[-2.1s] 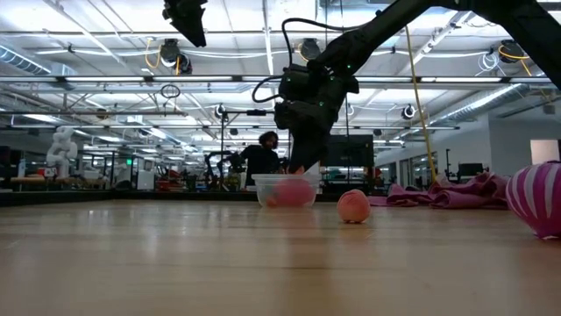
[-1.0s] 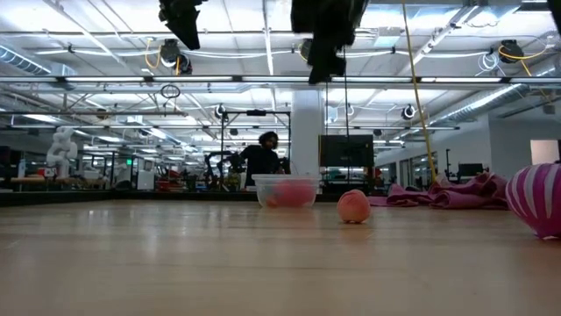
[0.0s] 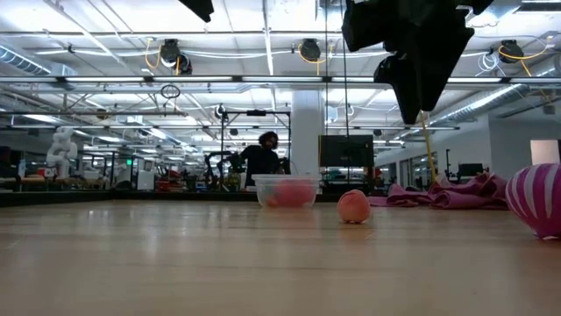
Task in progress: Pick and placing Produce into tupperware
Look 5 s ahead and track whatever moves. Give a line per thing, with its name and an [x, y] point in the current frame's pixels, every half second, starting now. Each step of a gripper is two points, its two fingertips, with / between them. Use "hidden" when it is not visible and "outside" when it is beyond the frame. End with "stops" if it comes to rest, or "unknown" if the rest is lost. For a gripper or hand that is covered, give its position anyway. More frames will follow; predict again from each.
small peach: [353, 206] [353, 206] [353, 206] [353, 206] [353, 206] [353, 206] [331, 186] [295, 153] [266, 130] [270, 150] [273, 169]
robot's left gripper: [210, 23]/[213, 15] [206, 16]/[209, 9] [204, 20]/[207, 16] [198, 30]/[202, 29] [196, 33]/[200, 31] [196, 33]/[200, 31] [196, 33]/[200, 31] [196, 33]/[200, 31] [196, 36]/[199, 35] stops
robot's right gripper: [427, 112]/[412, 123] [373, 111]/[363, 125] [364, 167]/[353, 175] [354, 176]/[343, 186] [355, 202]/[345, 208] [356, 214]/[346, 219] [354, 216]/[347, 218] [305, 156]/[301, 160] [260, 130]/[261, 133] [262, 147]/[265, 149] [271, 172]/[274, 174]

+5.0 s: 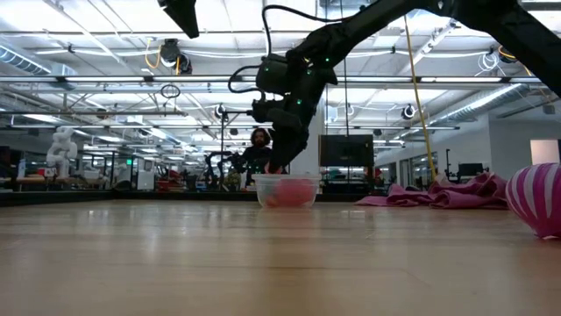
small peach: [273, 169] [277, 173] [278, 176] stops
robot's left gripper: [194, 39]/[198, 38] [195, 39]/[199, 38] [195, 39]/[199, 38] [195, 39]/[199, 38] [194, 39]/[199, 38] [199, 35]/[204, 29] [244, 42]/[242, 27] [303, 0]/outside [262, 56]/[256, 40] [258, 47]/[256, 33] [258, 49]/[257, 36]
robot's right gripper: [271, 172]/[274, 174] [276, 174]/[279, 175] [278, 174]/[280, 175] [276, 176]/[279, 178] [281, 152]/[284, 154] [365, 59]/[368, 72] [433, 7]/[433, 25] [414, 6]/[417, 20] outside/[421, 20] outside/[553, 96] [529, 105]/[515, 133]

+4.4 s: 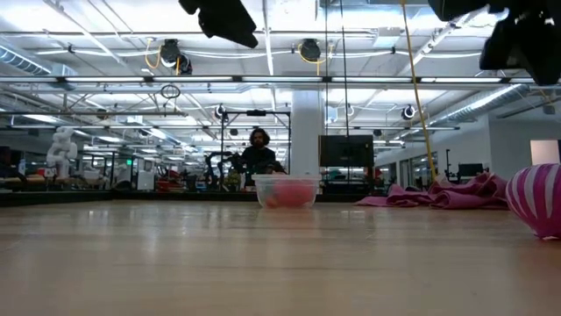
robot's left gripper: [257, 46]/[255, 31] [258, 49]/[257, 36] [258, 50]/[256, 37] [257, 52]/[257, 41] [257, 52]/[257, 41] [258, 52]/[257, 41] [258, 51]/[257, 41] stops
robot's right gripper: outside/[549, 79] [533, 107]/[517, 135] [539, 100]/[529, 130] [552, 94]/[543, 126] outside/[551, 131] [559, 101]/[551, 157] [558, 107]/[544, 163] [517, 112]/[509, 163] [521, 53]/[503, 102] [554, 155]/[519, 157] [548, 154]/[514, 160]

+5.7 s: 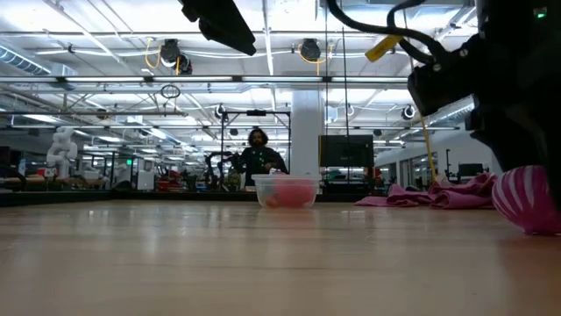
purple striped onion: [529, 199] [528, 199] [539, 200] [540, 199] [533, 199] [482, 162] [431, 125] [368, 84] [295, 60] [279, 97] [277, 136]
robot's left gripper: [255, 54]/[254, 44] [255, 54]/[254, 44] [255, 54]/[254, 44] [255, 54]/[254, 44] [255, 54]/[254, 44] [255, 54]/[254, 44] [235, 43]/[235, 41] [204, 10]/[206, 3] [197, 25]/[202, 21] [195, 31]/[201, 28] [195, 31]/[201, 28]
robot's right gripper: outside/[527, 203] [558, 218]/[515, 211] [556, 218]/[513, 211] outside/[526, 213] outside/[537, 222] [543, 226]/[510, 221] [474, 206]/[456, 207] [357, 71]/[353, 100] [282, 57]/[288, 75] [252, 85]/[261, 100] [275, 136]/[286, 146]

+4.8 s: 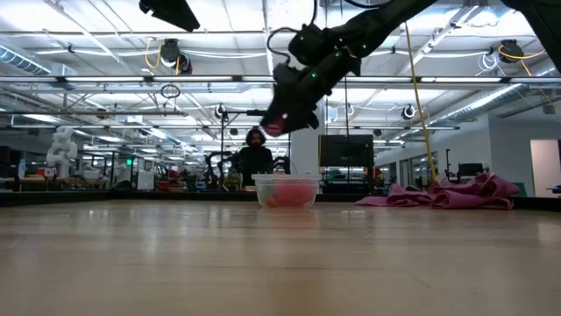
purple striped onion: [274, 125] [282, 152] [274, 159] [277, 169] [293, 179] [285, 178] [284, 173] [286, 169] [284, 172] [280, 177] [280, 178]
robot's left gripper: [195, 31]/[201, 29] [195, 31]/[201, 29] [195, 31]/[201, 29] [196, 31]/[201, 29] [196, 31]/[201, 29] [194, 33]/[199, 31] [194, 33]/[199, 31] [194, 33]/[199, 31] [194, 33]/[199, 31] [194, 33]/[199, 31] [179, 49]/[183, 44]
robot's right gripper: [259, 122]/[270, 133] [272, 145]/[283, 155] [260, 158]/[271, 168] [263, 170]/[274, 179] [280, 184]/[291, 189] [271, 178]/[281, 183] [274, 177]/[284, 183] [277, 167]/[286, 176] [276, 165]/[286, 175] [276, 152]/[287, 164] [333, 74]/[346, 95]

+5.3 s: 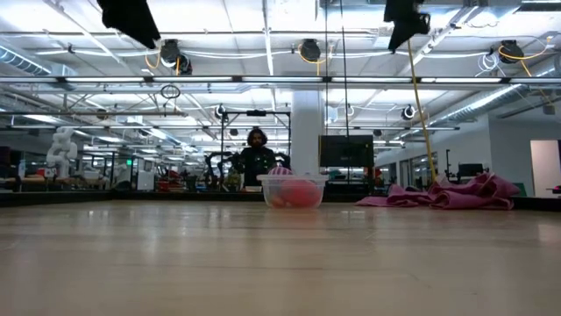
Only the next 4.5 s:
robot's left gripper: [157, 51]/[161, 43] outside [159, 26]/outside [131, 28]/[121, 4] [134, 64]/[123, 43] [139, 63]/[128, 46] [143, 79]/[130, 61] [141, 82]/[127, 65] stops
robot's right gripper: [383, 31]/[390, 54] outside/[411, 13] outside/[410, 37] outside/[444, 17] outside/[452, 32] [495, 0]/[452, 38] outside/[452, 31] [485, 22]/[445, 54] [460, 40]/[433, 67] [466, 34]/[435, 61]

